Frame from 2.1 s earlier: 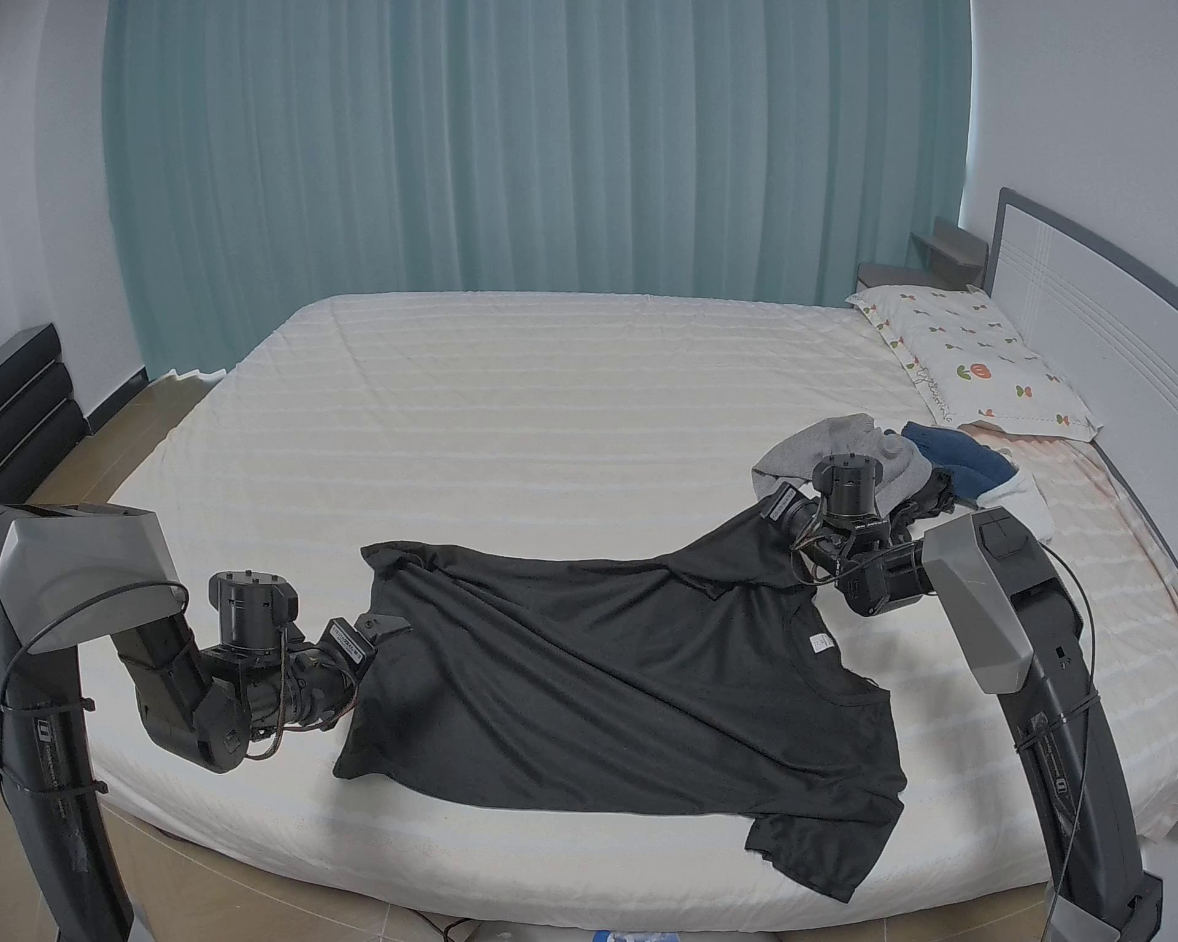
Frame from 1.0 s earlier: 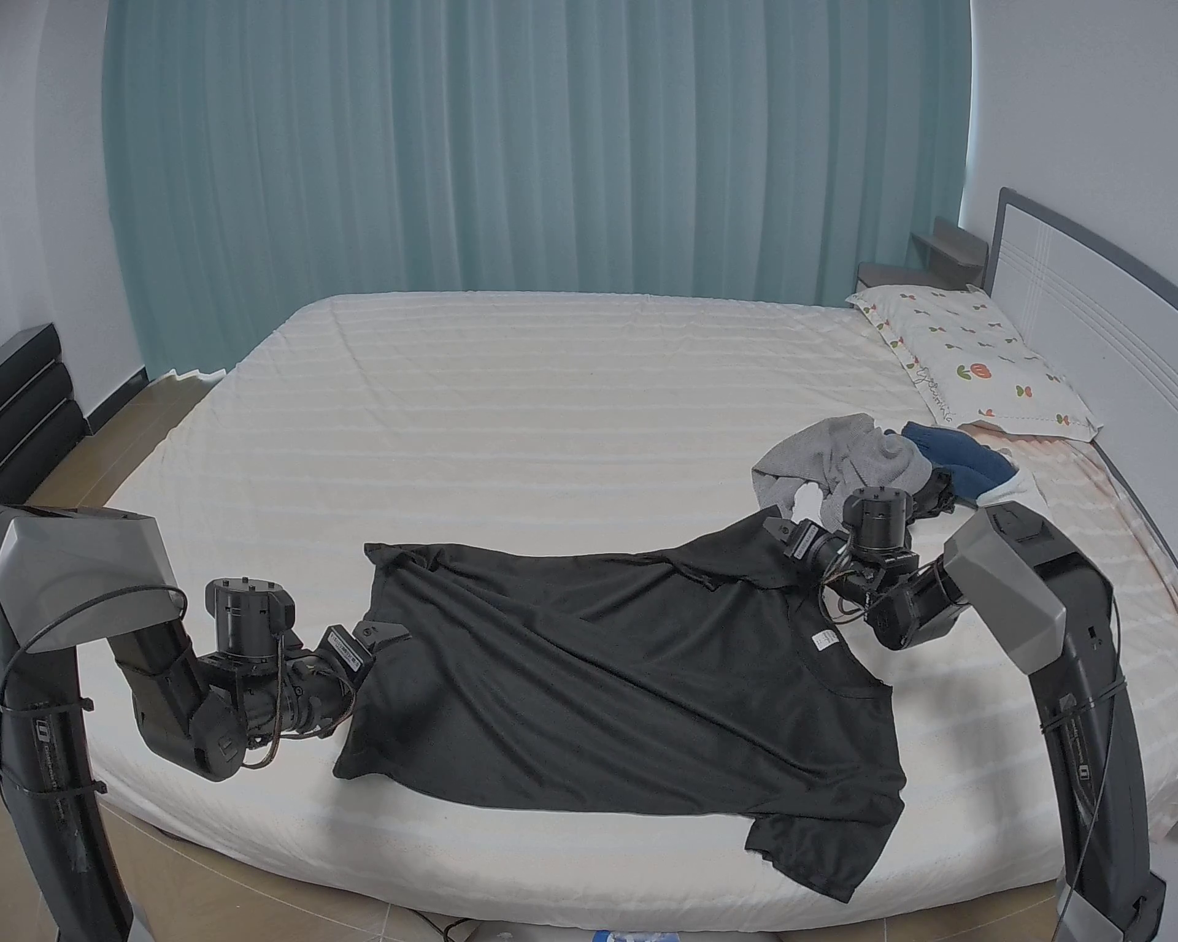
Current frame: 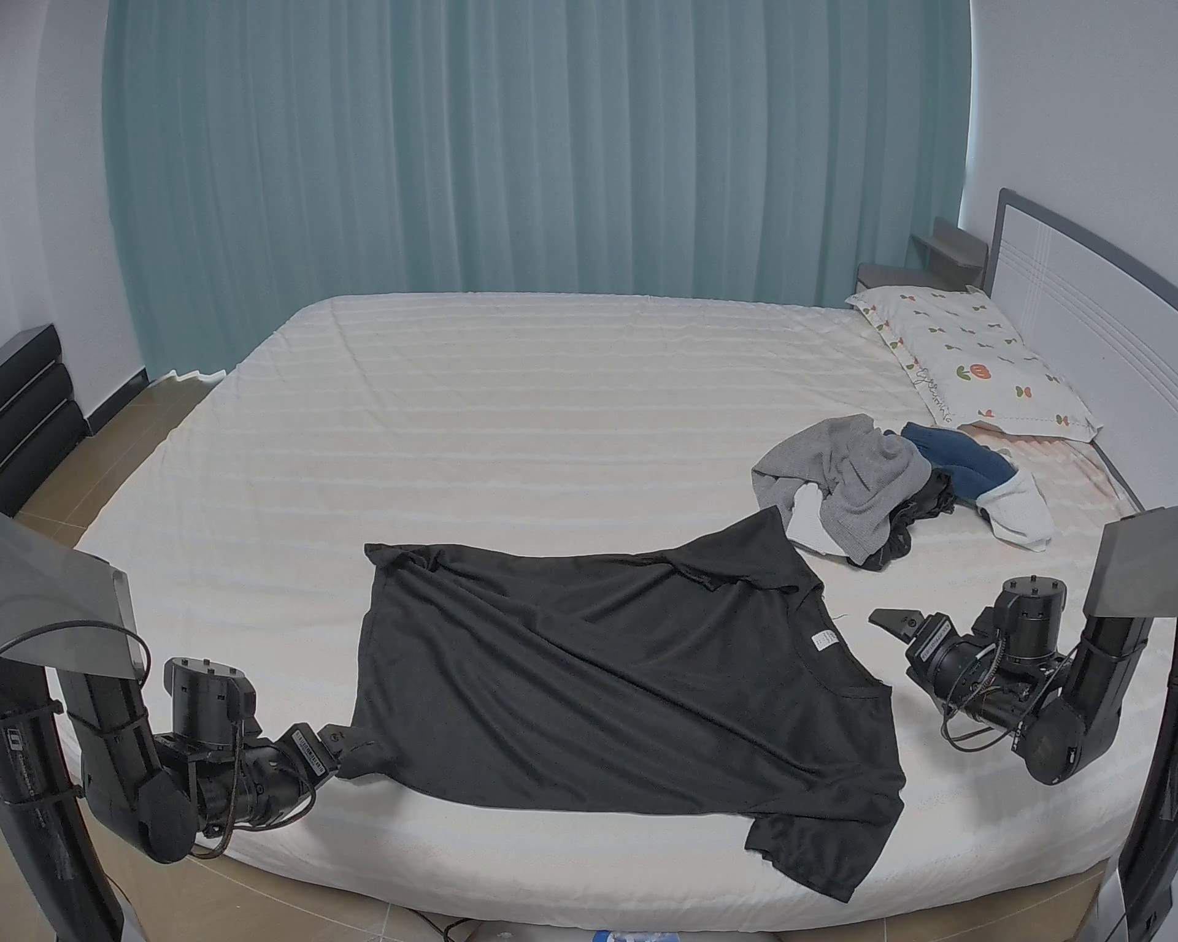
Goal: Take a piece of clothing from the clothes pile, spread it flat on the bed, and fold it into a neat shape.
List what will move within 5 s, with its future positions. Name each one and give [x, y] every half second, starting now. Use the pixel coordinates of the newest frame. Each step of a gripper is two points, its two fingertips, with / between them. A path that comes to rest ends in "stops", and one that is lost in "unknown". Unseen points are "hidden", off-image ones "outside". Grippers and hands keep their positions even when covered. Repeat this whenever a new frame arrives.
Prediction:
black T-shirt: [644, 683] [642, 677] [643, 662] [644, 650] [642, 651] [638, 653] [632, 656] [620, 667] [600, 688] stops
robot's left gripper: [311, 783]/[366, 736] [317, 790]/[374, 745] [330, 746]/[384, 696] [343, 745]/[400, 697] [349, 734]/[392, 698] [356, 746]/[360, 743] [346, 757]/[350, 754] [311, 770]/[316, 768] [290, 793]/[295, 792] [264, 794]/[329, 774] [266, 748]/[328, 715]
robot's right gripper: [879, 611]/[912, 665] [881, 634]/[911, 691] [875, 649]/[906, 704] [875, 651]/[906, 706] [872, 663]/[908, 713] [845, 754]/[898, 782] [846, 796]/[858, 801] [852, 829]/[856, 829] [841, 867]/[844, 867] [797, 831]/[863, 842] [819, 748]/[870, 779]

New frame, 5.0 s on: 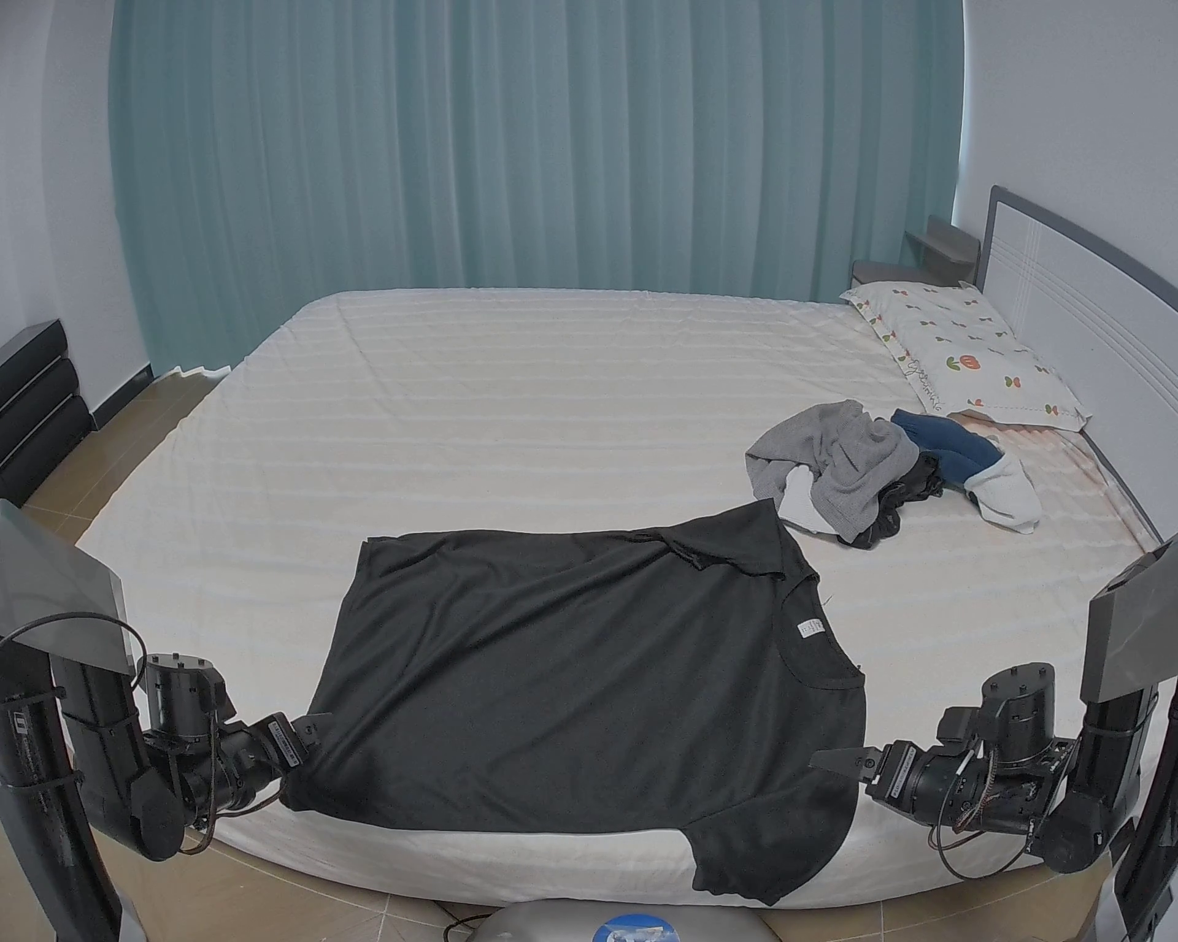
black T-shirt: [598, 688] [614, 692] [624, 700] [625, 715] [626, 721] [626, 721] [626, 721] [623, 717] [618, 710] stops
robot's left gripper: [266, 748]/[328, 715] [265, 733]/[325, 697] [274, 721]/[325, 672] [280, 688]/[330, 638] [304, 623]/[354, 572] [334, 582]/[383, 534] [371, 586]/[421, 543] [381, 540]/[384, 538] [357, 537]/[359, 535] [339, 561]/[377, 522] [319, 592]/[361, 544]

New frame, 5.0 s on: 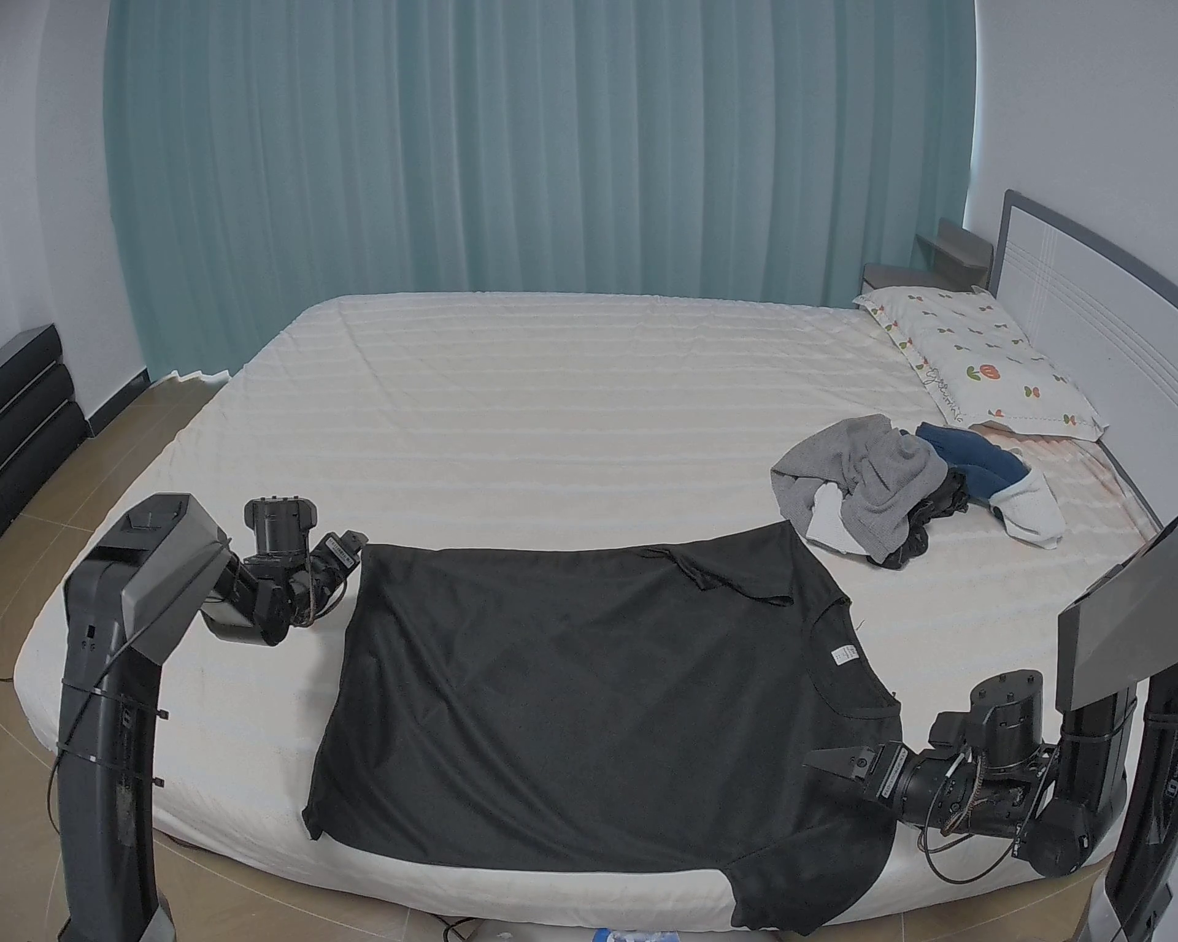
black T-shirt: [617, 710] [617, 710] [617, 691] [617, 686] [617, 686] [615, 686] [611, 686] [608, 686] [610, 686] stops
robot's left gripper: [319, 592]/[361, 544] [299, 662]/[341, 609] [290, 764]/[343, 724] [298, 795]/[357, 762] [320, 785]/[338, 778] [311, 799]/[316, 798] [300, 799]/[304, 798] [299, 798]/[304, 797] [307, 799]/[312, 798] [303, 801]/[307, 801] [270, 808]/[336, 794]
robot's right gripper: [812, 750]/[862, 784] [810, 753]/[861, 787] [809, 757]/[860, 791] [809, 759]/[860, 792] [809, 759]/[860, 792] [811, 758]/[862, 791] [819, 769]/[874, 800] [835, 769]/[862, 784] [870, 794]/[874, 795] [880, 822]/[883, 823] [847, 797]/[906, 808]

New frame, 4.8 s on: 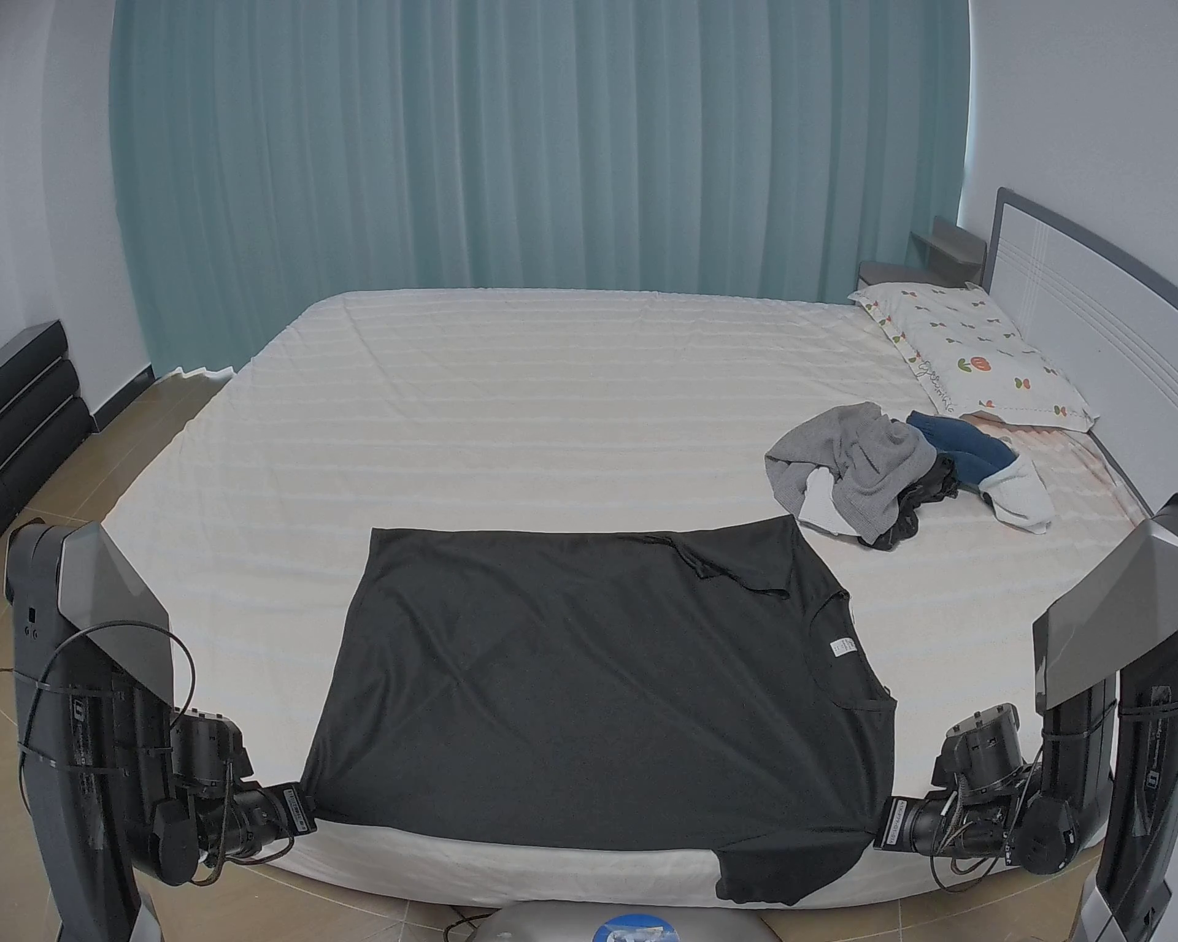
black T-shirt: [615, 694] [615, 694] [618, 694] [633, 696] [640, 705] [640, 718] [640, 729] [639, 739] stops
robot's left gripper: [290, 806]/[315, 801] [267, 787]/[333, 771] [262, 765]/[322, 743] [269, 763]/[328, 738] [277, 757]/[331, 723] [284, 755]/[337, 720] [286, 759]/[339, 724] [286, 765]/[340, 730] [289, 770]/[343, 737] stops
robot's right gripper: [871, 818]/[885, 820] [856, 751]/[918, 771] [861, 709]/[915, 741] [842, 652]/[887, 699] [774, 596]/[823, 646] [733, 573]/[784, 622] [735, 557]/[782, 604] [742, 524]/[785, 571] [741, 454]/[783, 498] [749, 459]/[790, 501] [715, 494]/[759, 536]

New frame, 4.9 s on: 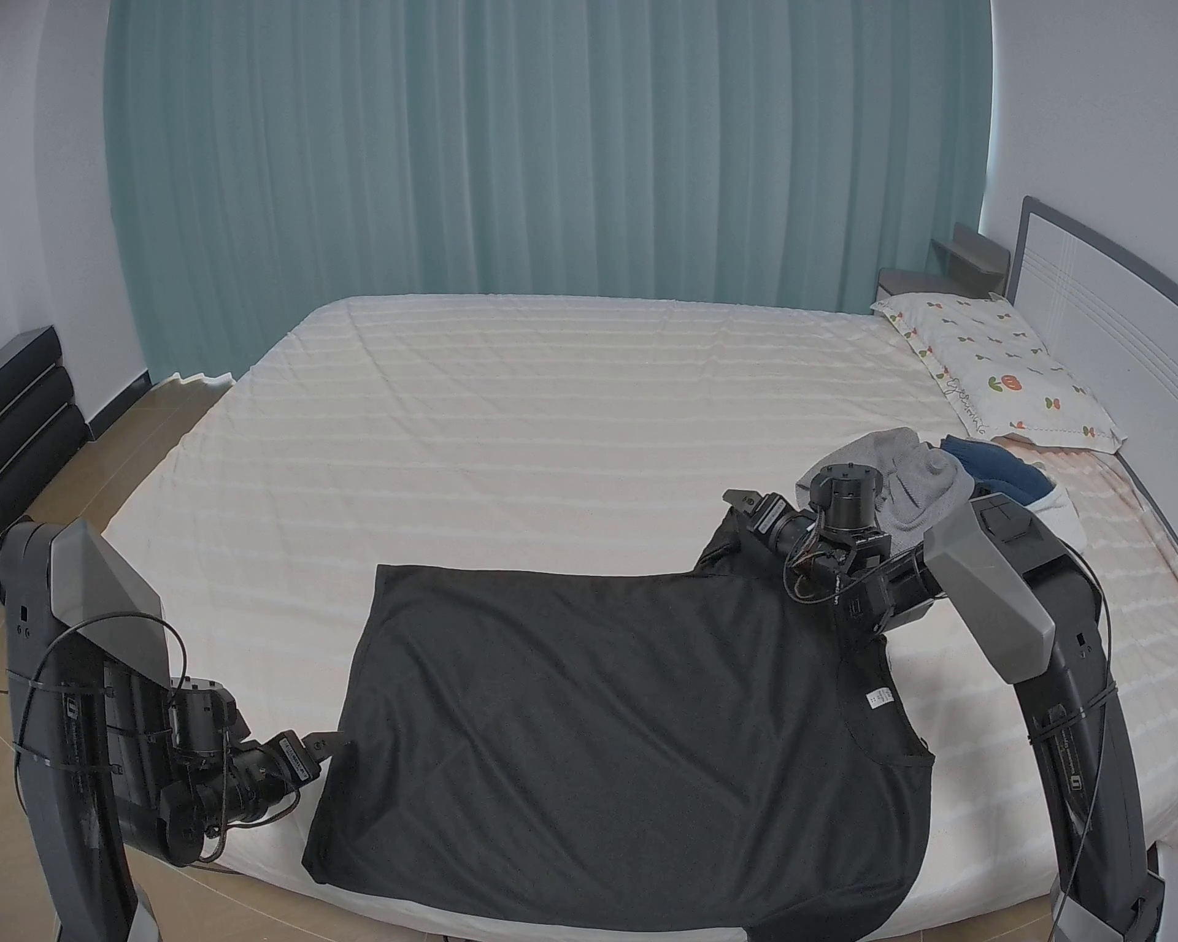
black T-shirt: [639, 743] [639, 743] [639, 743] [639, 743] [639, 743] [639, 741] [639, 736] [639, 699] [639, 679] stops
robot's left gripper: [290, 772]/[345, 739] [291, 773]/[345, 740] [291, 774]/[345, 740] [290, 774]/[345, 740] [290, 776]/[345, 742] [290, 776]/[345, 742] [295, 775]/[347, 738] [304, 783]/[357, 747] [318, 766]/[372, 732] [327, 780]/[390, 757] [321, 786]/[390, 770]
robot's right gripper: [726, 492]/[770, 534] [695, 517]/[741, 557] [707, 507]/[753, 548] [707, 510]/[756, 551] [671, 479]/[717, 519] [703, 463]/[747, 506] [760, 515]/[806, 560] [838, 612]/[877, 662] [877, 663]/[909, 718] stops

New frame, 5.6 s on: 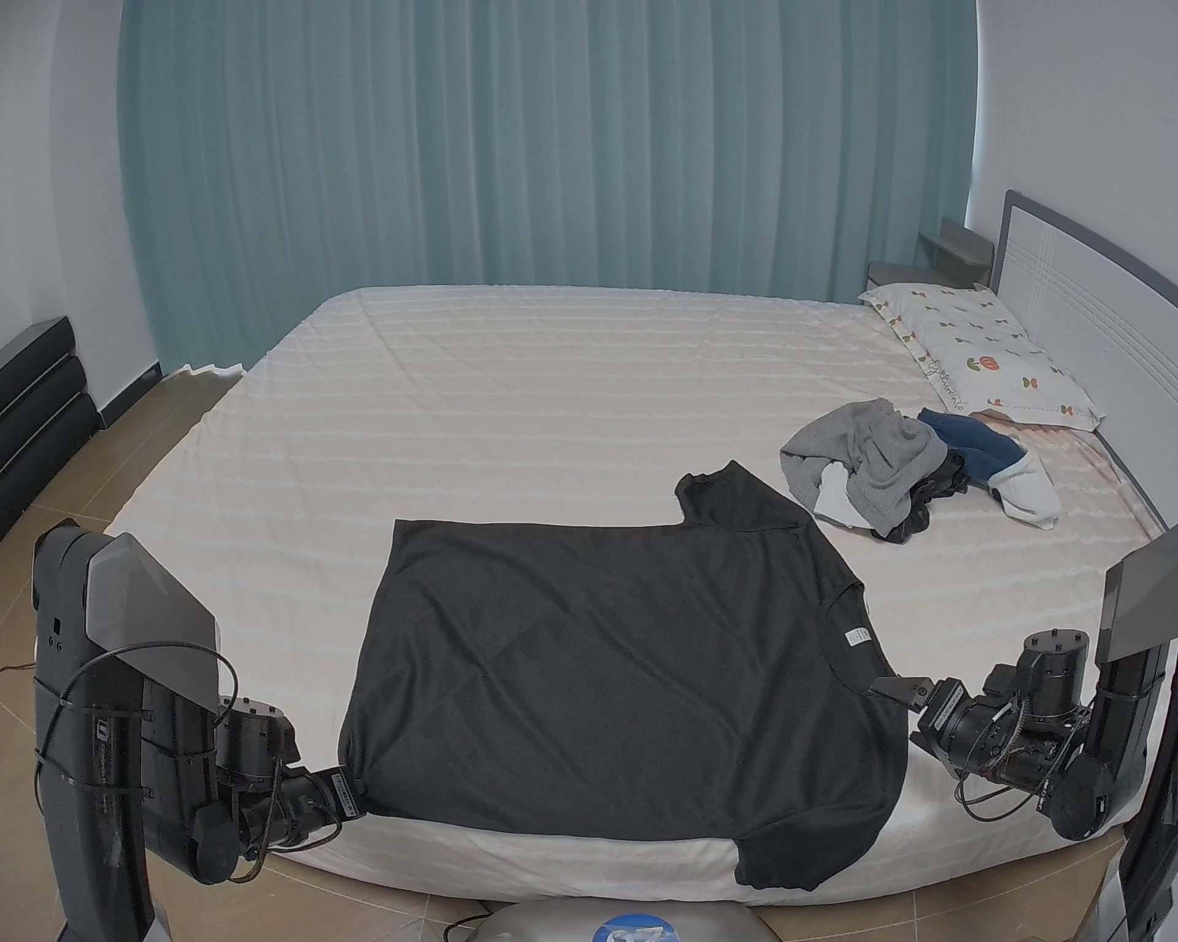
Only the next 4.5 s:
robot's left gripper: [351, 787]/[357, 785] [348, 770]/[352, 769] [352, 766]/[355, 764] [353, 766]/[356, 764] [353, 768]/[357, 766] [354, 769]/[358, 767] [354, 769]/[358, 766] [354, 768]/[358, 766] [354, 767]/[358, 765] [331, 773]/[335, 771]
robot's right gripper: [879, 681]/[916, 730] [874, 724]/[925, 751] [863, 714]/[912, 738] [888, 647]/[891, 648] [865, 639]/[910, 672] [890, 702]/[934, 721] [863, 749]/[910, 759] [842, 762]/[884, 770] [886, 778]/[889, 778] [910, 822]/[913, 822]

